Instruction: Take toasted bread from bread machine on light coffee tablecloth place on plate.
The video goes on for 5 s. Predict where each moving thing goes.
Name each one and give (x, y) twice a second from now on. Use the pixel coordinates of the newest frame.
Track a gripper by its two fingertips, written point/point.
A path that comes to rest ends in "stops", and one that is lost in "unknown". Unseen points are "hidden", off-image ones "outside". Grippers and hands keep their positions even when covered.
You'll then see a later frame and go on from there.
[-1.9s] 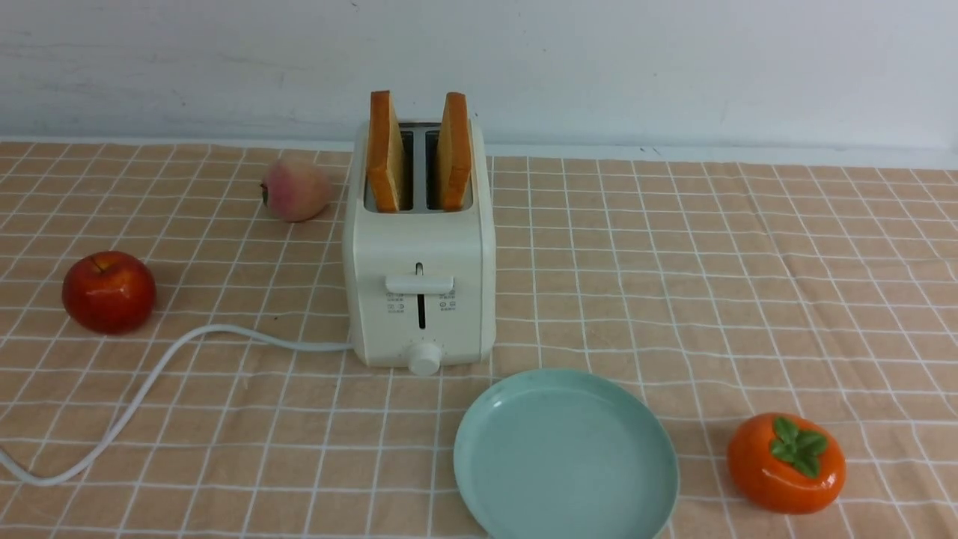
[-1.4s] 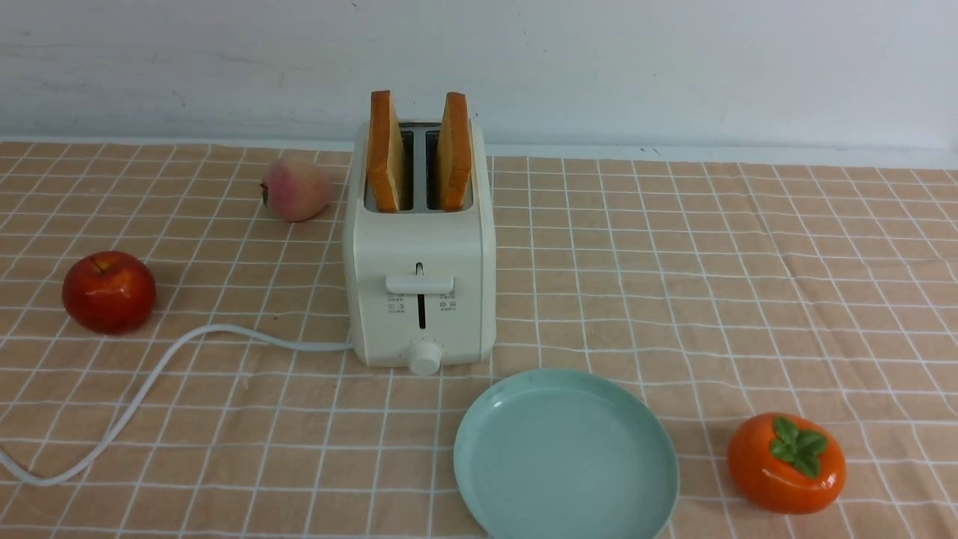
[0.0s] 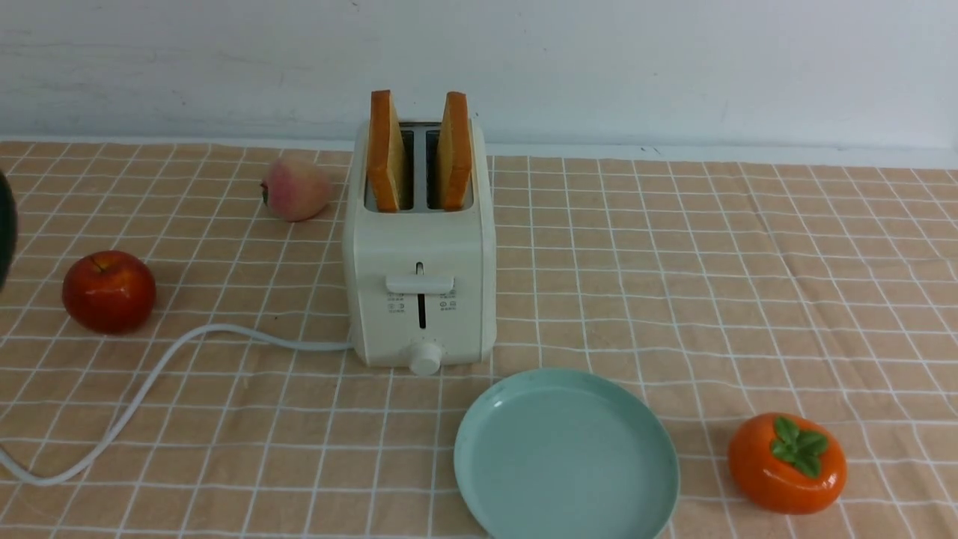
toast slice: (455, 159) (455, 159) (456, 158) (568, 93) (690, 142) (583, 382) (530, 434) (542, 451) stops
toast slice: (386, 159) (386, 159) (386, 159) (386, 159) (386, 159) (386, 159) (386, 159) (386, 159) (386, 158) (391, 93) (431, 90)
light blue plate: (566, 457) (566, 457) (566, 457) (566, 457) (566, 457) (555, 453) (539, 448) stops
robot's left gripper: outside (22, 494)/(64, 466) (19, 523)/(63, 495) (22, 514)/(65, 485) (33, 373)/(75, 353) (52, 267)/(94, 257) (60, 202)/(99, 188) (238, 150)/(303, 125) (355, 184)/(419, 180) (346, 52)/(361, 51) (467, 195)/(481, 193)
robot's right gripper: outside (517, 192)/(551, 193) (438, 151)/(487, 150) (508, 16)/(523, 17) (787, 52)/(805, 52) (569, 380)/(581, 386) (550, 382)/(596, 395) (747, 154)/(813, 133) (831, 152)/(896, 127) (839, 162)/(904, 135) (848, 163)/(914, 135)

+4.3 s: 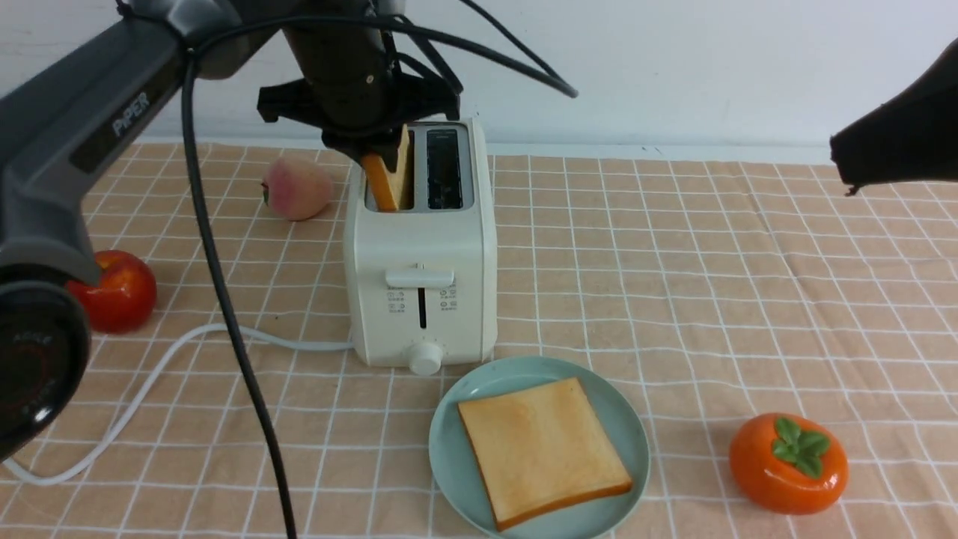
toast slice: (385, 156) (401, 0) (476, 225) (530, 410) (514, 432) (512, 440) stops
robot's left gripper: (376, 158)/(388, 158) outside (533, 401)/(544, 398) (504, 430)/(525, 423) (353, 490)/(428, 485) (196, 497)/(240, 492) outside outside outside outside outside
robot's right gripper: (834, 161)/(898, 136) (847, 162)/(913, 134) (843, 165)/(908, 137) (841, 165)/(906, 138) (844, 177)/(908, 151) (947, 265)/outside outside outside stops

